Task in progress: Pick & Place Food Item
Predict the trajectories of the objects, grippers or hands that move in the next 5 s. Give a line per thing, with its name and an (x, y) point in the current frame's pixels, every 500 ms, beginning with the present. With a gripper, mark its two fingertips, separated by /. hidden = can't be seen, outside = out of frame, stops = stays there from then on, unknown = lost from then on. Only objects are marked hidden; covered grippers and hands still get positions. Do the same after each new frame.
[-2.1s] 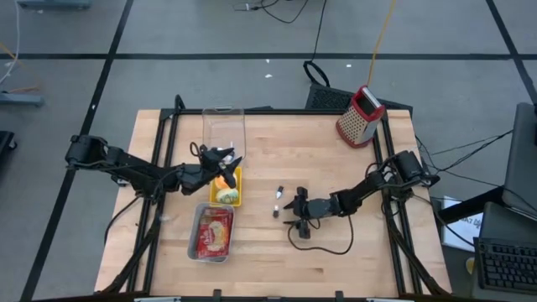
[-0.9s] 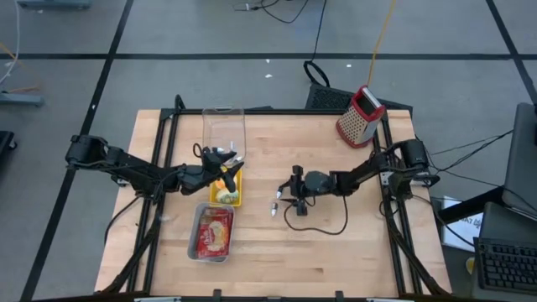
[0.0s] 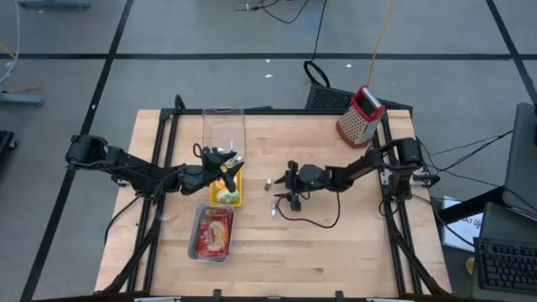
robot's right gripper: (274, 194)/(274, 183) (274, 213)/(270, 203) (275, 215)/(272, 206) (275, 213)/(273, 208) (280, 211)/(278, 204) (287, 212)/(285, 204) (290, 213)/(288, 206) (293, 214)/(291, 207) (291, 213)/(290, 207) (284, 212)/(283, 205) (281, 208)/(280, 201)

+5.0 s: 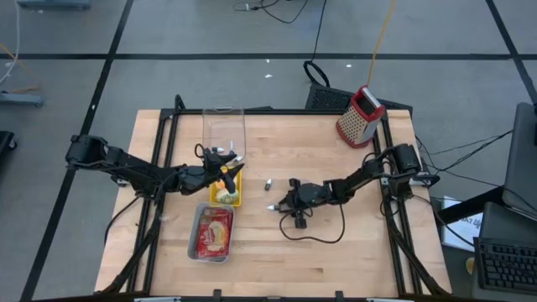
small grey bottle with white cap: (274, 208) (274, 208) (274, 206) (275, 193) (275, 189) (274, 188) (274, 187) (272, 178) (254, 165) (229, 152) (221, 152)
robot's left gripper: (237, 155)/(244, 164) (237, 155)/(244, 164) (237, 156)/(244, 164) (245, 167)/(249, 176) (268, 182)/(270, 195) (271, 182)/(274, 195) (273, 181)/(275, 190) (273, 182)/(274, 185) (257, 165)/(258, 168) (227, 148)/(229, 150) (221, 145)/(228, 149)
robot's right gripper: (281, 208)/(280, 201) (280, 208)/(279, 202) (279, 208)/(278, 205) (279, 194)/(278, 191) (280, 190)/(280, 187) (278, 189)/(278, 186) (278, 189)/(277, 186) (278, 191)/(278, 186) (284, 193)/(284, 185) (296, 184)/(295, 176) (295, 180)/(296, 173)

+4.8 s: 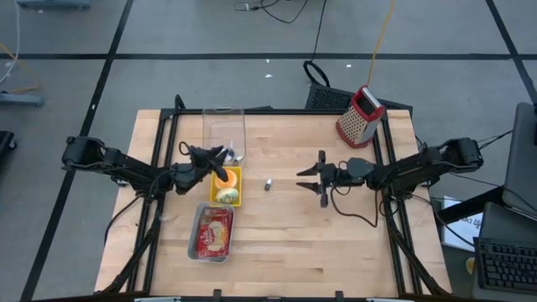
small dark bottle with white cap: (268, 185) (268, 185) (268, 185) hidden hidden hidden hidden (304, 219) (296, 199) (289, 186) (288, 186)
robot's left gripper: (225, 147)/(229, 150) (221, 145)/(232, 152) (226, 149)/(235, 157) (226, 149)/(235, 157) (226, 150)/(236, 158) (226, 149)/(236, 158) (226, 150)/(236, 158) (226, 150)/(236, 158) (228, 151)/(237, 159) (257, 167)/(262, 183) (285, 179)/(288, 197)
robot's right gripper: (296, 182)/(296, 175) (288, 182)/(289, 175) (267, 188)/(267, 179) (266, 195)/(265, 186) (280, 198)/(279, 189) (300, 219)/(298, 210) (307, 223)/(305, 214) (308, 221)/(306, 216) (300, 201)/(299, 197) (287, 183)/(288, 180) (287, 187)/(287, 184)

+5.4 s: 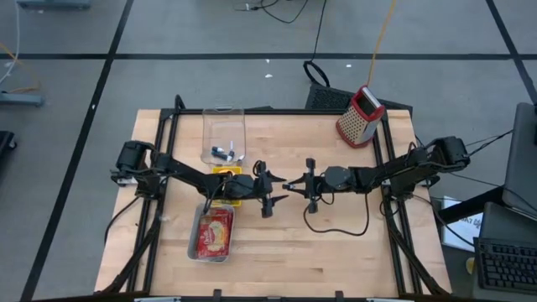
small dark bottle with white cap: (288, 186) (287, 185) (287, 184) (275, 177) (247, 161) (231, 152) (230, 154) stops
robot's left gripper: (286, 181)/(289, 196) (287, 183)/(288, 191) (287, 183)/(288, 188) (282, 174)/(283, 176) (245, 154)/(246, 156) (226, 148)/(228, 151) (225, 149)/(229, 152) (224, 148)/(230, 153) (228, 155)/(232, 163) (217, 162)/(218, 172) (212, 171)/(212, 180)
robot's right gripper: (287, 187)/(287, 184) (287, 189)/(287, 185) (287, 189)/(287, 185) (291, 191)/(290, 183) (298, 187)/(298, 180) (299, 184)/(299, 176) (299, 183)/(300, 176) (299, 183)/(299, 176) (305, 172)/(306, 165) (314, 168)/(315, 161) (323, 163)/(325, 157)

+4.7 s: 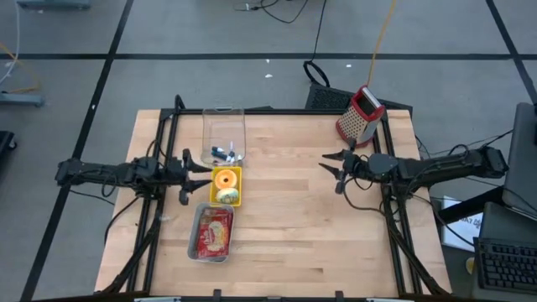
robot's right gripper: (318, 162)/(321, 156) (324, 167)/(325, 161) (331, 170)/(332, 163) (340, 169)/(341, 163) (334, 177)/(335, 171) stops

